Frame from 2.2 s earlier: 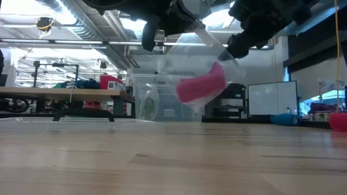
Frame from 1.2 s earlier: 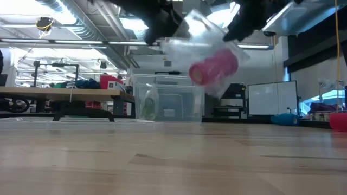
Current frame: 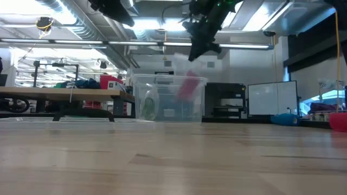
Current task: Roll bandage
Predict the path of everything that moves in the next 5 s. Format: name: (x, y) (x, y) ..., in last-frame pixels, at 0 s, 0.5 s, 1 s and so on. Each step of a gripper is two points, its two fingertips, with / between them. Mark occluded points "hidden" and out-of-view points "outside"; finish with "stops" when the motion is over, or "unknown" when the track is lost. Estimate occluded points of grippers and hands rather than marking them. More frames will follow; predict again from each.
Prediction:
clear bag with pink bandage roll: (188, 79) (181, 90) (171, 101) (155, 99) (150, 100) stops
clear plastic storage box: (169, 99) (169, 99) (164, 99) (148, 98) (141, 98) stops
clear bag with green bandage roll: (149, 103) (149, 103) (146, 103) (131, 103) (125, 103) stops
robot's left gripper: (132, 25)/(133, 25) (127, 42)/(131, 44) (121, 68)/(124, 71) (120, 72)/(124, 75) (122, 72)/(125, 75) (125, 65)/(129, 67) (122, 46)/(124, 45) (110, 55)/(109, 52) (87, 96)/(88, 96) (88, 109)/(88, 110) (96, 110)/(94, 107)
robot's right gripper: (190, 59)/(190, 59) (186, 63)/(186, 63) (170, 83)/(171, 83) (156, 77)/(157, 77) (147, 68)/(149, 71) (139, 49)/(142, 58) (164, 50)/(167, 55) (183, 43)/(181, 50) (153, 73)/(150, 76) (142, 114)/(140, 113) (142, 113)/(140, 113)

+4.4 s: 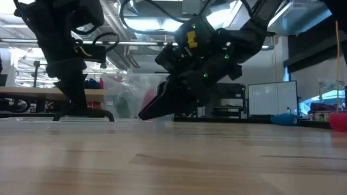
clear lid with black handle: (79, 122) (82, 124) (84, 125) (84, 125) (86, 126) (94, 77) (120, 42) (140, 54) (142, 69) (141, 71) (140, 74)
robot's left gripper: (86, 106)/(86, 108) (92, 112)/(90, 111) (98, 106)/(96, 101) (96, 98)/(95, 93) (92, 123)/(90, 123) (95, 92)/(94, 92) (140, 24)/(140, 24) (143, 49)/(143, 49) (144, 72)/(144, 72) (140, 71)/(140, 71) (138, 75)/(137, 75)
robot's right gripper: (142, 114)/(140, 113) (142, 113)/(140, 112) (143, 115)/(141, 114) (144, 117)/(143, 116) (145, 118)/(143, 117) (172, 71)/(168, 73) (214, 32)/(211, 35) (214, 48)/(210, 50) (213, 54)/(211, 56) (213, 54)/(211, 57) (215, 56)/(213, 58)

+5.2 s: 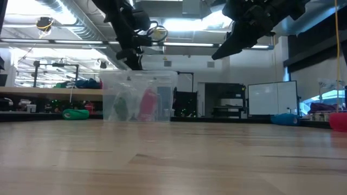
robot's left gripper: (140, 75)/(140, 75) (145, 81)/(144, 82) (148, 56)/(147, 57) (140, 23)/(140, 22) (124, 21)/(124, 20) (119, 30)/(119, 30) (107, 40)/(107, 40) (97, 48)/(97, 48) (98, 55)/(98, 55) stops
robot's right gripper: (215, 55)/(213, 58) (216, 55)/(213, 58) (215, 54)/(212, 57) (228, 20)/(228, 24) (247, 40)/(247, 40) (258, 51)/(258, 51) (264, 58)/(264, 58) (267, 56)/(267, 56) stops

